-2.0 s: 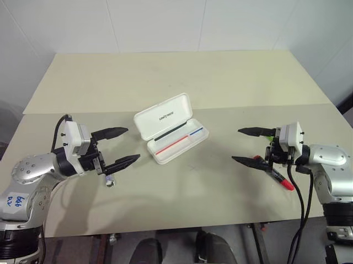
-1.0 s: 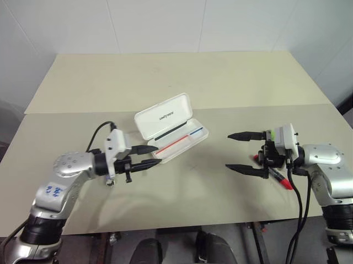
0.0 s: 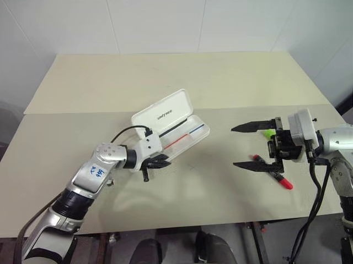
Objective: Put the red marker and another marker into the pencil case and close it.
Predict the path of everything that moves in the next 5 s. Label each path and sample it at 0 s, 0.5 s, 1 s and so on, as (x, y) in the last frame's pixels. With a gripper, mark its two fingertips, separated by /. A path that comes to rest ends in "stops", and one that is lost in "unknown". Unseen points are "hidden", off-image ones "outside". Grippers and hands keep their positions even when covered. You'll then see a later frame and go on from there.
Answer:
white pencil case: (170, 127) (180, 130) (199, 151) (199, 153) (200, 151) (198, 152) (198, 153) stops
red and black marker: (274, 173) (274, 173) (274, 173) (274, 173) (274, 173) (274, 173) (274, 173) (274, 173) (274, 173) (270, 173) (254, 142)
left gripper: (169, 157)/(171, 163) (169, 160)/(171, 164) (179, 178)/(180, 183) (180, 175)/(181, 186) (184, 167)/(188, 191) (186, 173)/(191, 198) (189, 169)/(192, 196) (177, 153)/(180, 183) (152, 146)/(154, 178) (142, 141)/(145, 174) (135, 139)/(139, 171)
right gripper: (231, 130)/(233, 163) (229, 124)/(232, 159) (229, 124)/(232, 159) (228, 127)/(229, 161) (225, 129)/(226, 163) (223, 130)/(225, 162) (229, 129)/(230, 160) (247, 137)/(243, 162) (269, 157)/(258, 175) (268, 165)/(261, 173) (251, 136)/(246, 144)

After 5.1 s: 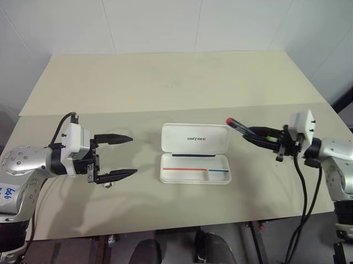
red and black marker: (250, 134) (199, 162) (191, 161) (187, 158) (185, 157) (184, 157) (185, 157) (184, 157) (181, 157) (184, 158) (186, 158)
green highlighter: (277, 141) (274, 141) hidden hidden (274, 141) (275, 141) (277, 141) (275, 140) (259, 130) (223, 120) (185, 157)
left gripper: (133, 139)/(138, 170) (128, 142)/(135, 172) (132, 143)/(139, 173) (135, 142)/(142, 172) (140, 139)/(147, 169) (152, 128)/(160, 158) (162, 126)/(169, 157) (162, 126)/(169, 158) (162, 128)/(168, 160) (149, 138)/(156, 169) (130, 145)/(138, 173)
right gripper: (247, 128)/(243, 136) (195, 157)/(195, 166) (186, 153)/(189, 170) (181, 146)/(187, 174) (226, 108)/(224, 133) (270, 120)/(259, 135) (281, 133)/(267, 143) (282, 143)/(273, 149) (267, 133)/(260, 139) (234, 121)/(229, 131) (195, 154)/(194, 166)

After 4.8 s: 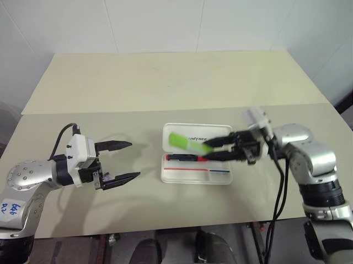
green highlighter: (191, 145) (176, 175) (181, 175) (185, 175) (187, 175) stops
small purple and white eraser: (108, 180) (106, 180) (106, 180) (106, 180) (106, 180) (106, 180) hidden (106, 180) (104, 179) (103, 178) (95, 161)
left gripper: (132, 144)/(141, 173) (126, 146)/(135, 174) (127, 145)/(136, 172) (128, 143)/(138, 170) (122, 142)/(135, 166) (108, 143)/(130, 160) (108, 168)/(135, 170) (93, 179)/(120, 177) (96, 179)/(114, 177) (100, 179)/(108, 178) (91, 163)/(100, 162)
right gripper: (203, 143)/(201, 156) (184, 169)/(184, 182) (186, 166)/(188, 181) (189, 163)/(192, 181) (194, 150)/(199, 174) (205, 131)/(211, 160) (220, 105)/(222, 132) (218, 103)/(221, 130) (219, 106)/(222, 133) (219, 110)/(222, 137) (230, 122)/(233, 147)

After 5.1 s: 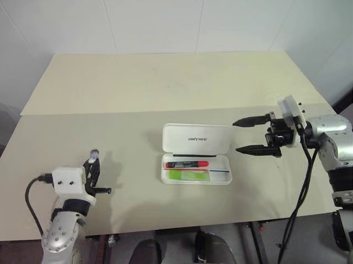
small purple and white eraser: (93, 157) (129, 141) (169, 155) (196, 164) (215, 172) (220, 172) (224, 172) (220, 176) stops
left gripper: (89, 159)/(98, 158) (124, 141)/(132, 145) (165, 153)/(170, 160) (192, 161)/(196, 168) (210, 168)/(213, 175) (216, 168)/(219, 175) (220, 168)/(223, 177) (223, 160)/(227, 178) (185, 154)/(186, 167) (147, 129)/(148, 131) (172, 127)/(173, 130)
right gripper: (232, 124)/(236, 150) (252, 128)/(250, 150) (260, 129)/(256, 152) (273, 135)/(267, 157) (275, 137)/(268, 161) (273, 137)/(265, 160) (272, 136)/(263, 159) (269, 133)/(260, 156) (258, 133)/(253, 158) (254, 135)/(252, 161) (253, 133)/(250, 158)

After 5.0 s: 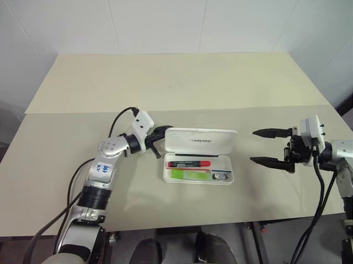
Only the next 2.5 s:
white pencil case: (199, 156) (201, 167) stops
left gripper: (172, 127)/(173, 130) (177, 150)/(178, 152) (195, 166)/(196, 168) (189, 163)/(192, 169) (166, 149)/(173, 164) (143, 134)/(154, 159)
right gripper: (253, 133)/(250, 158) (249, 132)/(246, 158) (251, 132)/(246, 157) (253, 132)/(246, 156) (255, 128)/(248, 152) (258, 125)/(250, 148)

